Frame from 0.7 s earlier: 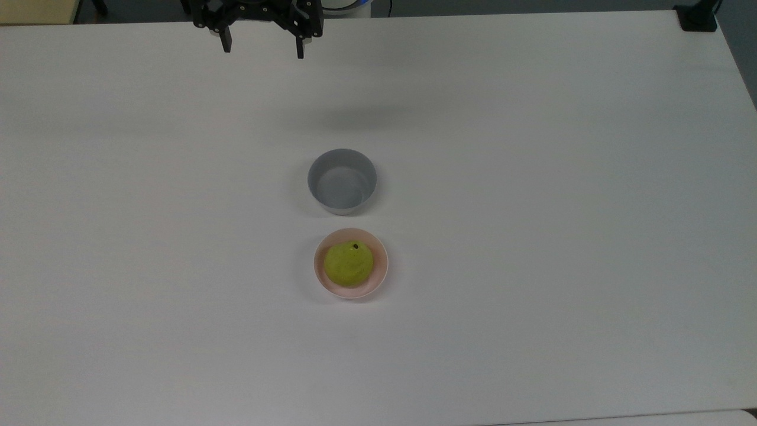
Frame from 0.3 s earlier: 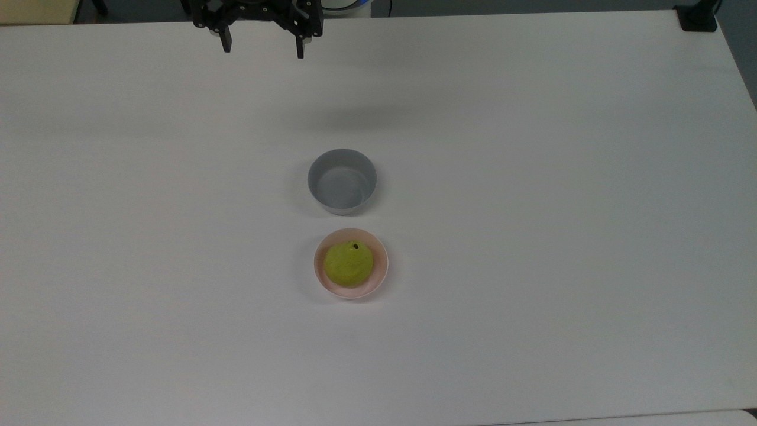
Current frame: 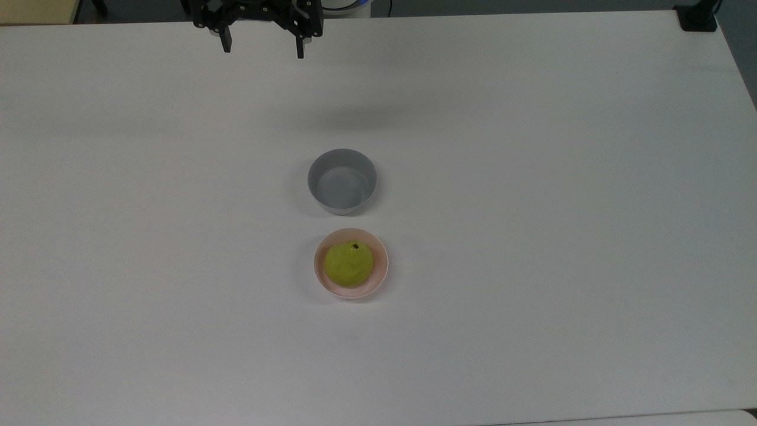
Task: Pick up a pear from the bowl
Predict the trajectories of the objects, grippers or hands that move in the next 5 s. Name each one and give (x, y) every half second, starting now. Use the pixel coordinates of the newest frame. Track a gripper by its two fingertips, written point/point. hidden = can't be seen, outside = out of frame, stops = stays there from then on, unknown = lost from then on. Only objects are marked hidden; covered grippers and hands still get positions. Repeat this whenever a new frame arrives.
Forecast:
green pear: (349, 264) (349, 264) (349, 264) (349, 264) (349, 264) (349, 264) (347, 263) (346, 263) (347, 262) (332, 246) (285, 225)
gripper: (232, 51)/(297, 56) (233, 62)/(298, 66) (245, 106)/(310, 108) (285, 180)/(346, 179) (309, 229)/(366, 226) (320, 249)/(375, 246) (320, 259)/(374, 255) (326, 267)/(369, 264) (327, 267)/(370, 264) (321, 248)/(366, 245) (258, 220)/(307, 223)

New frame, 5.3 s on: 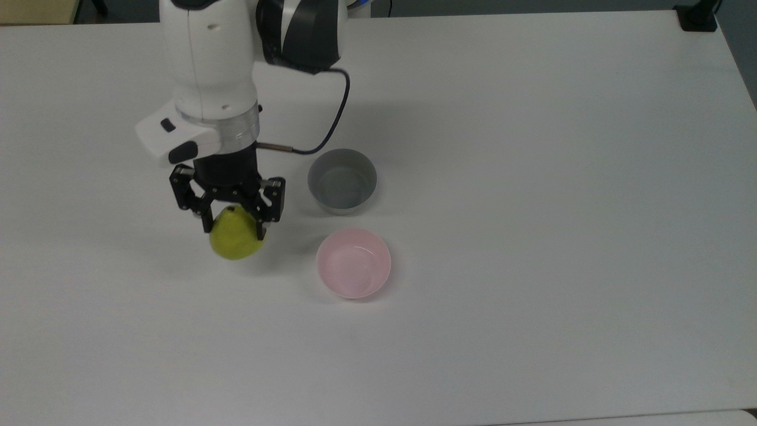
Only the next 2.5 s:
green pear: (235, 233) (228, 270) (230, 279) stops
gripper: (213, 232)/(259, 238) (206, 271)/(250, 278) (201, 273)/(255, 281) (212, 250)/(273, 257) (268, 148)/(332, 152) (271, 62)/(335, 65)

